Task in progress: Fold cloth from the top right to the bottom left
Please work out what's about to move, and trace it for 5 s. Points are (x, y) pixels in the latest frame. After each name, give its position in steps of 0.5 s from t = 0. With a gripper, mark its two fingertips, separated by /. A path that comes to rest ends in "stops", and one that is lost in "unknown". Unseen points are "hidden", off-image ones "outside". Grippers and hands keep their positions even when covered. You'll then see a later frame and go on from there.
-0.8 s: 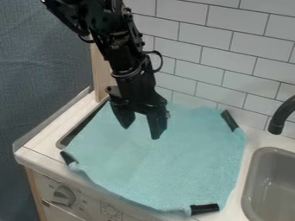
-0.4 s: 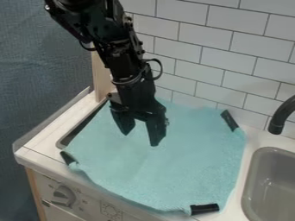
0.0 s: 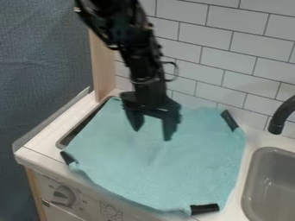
light blue cloth with black taped corners: (158, 153) (158, 153) (158, 153) (158, 153) (158, 153) (160, 153) (161, 153) (161, 151) (160, 149) (157, 147) (151, 151)
black robot gripper: (136, 131)/(167, 140) (170, 132)/(202, 139) (203, 130)/(236, 136) (220, 126)/(251, 133) (227, 133)/(258, 141) (232, 135)/(254, 140) (238, 137)/(250, 140) (235, 127)/(244, 128) (226, 109)/(235, 110) (210, 93)/(218, 93) (174, 106)/(182, 107)

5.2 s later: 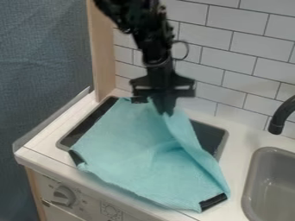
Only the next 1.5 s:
black robot gripper: (161, 114)/(170, 115) (140, 131)/(148, 132) (127, 140)/(138, 142) (115, 137)/(139, 142)

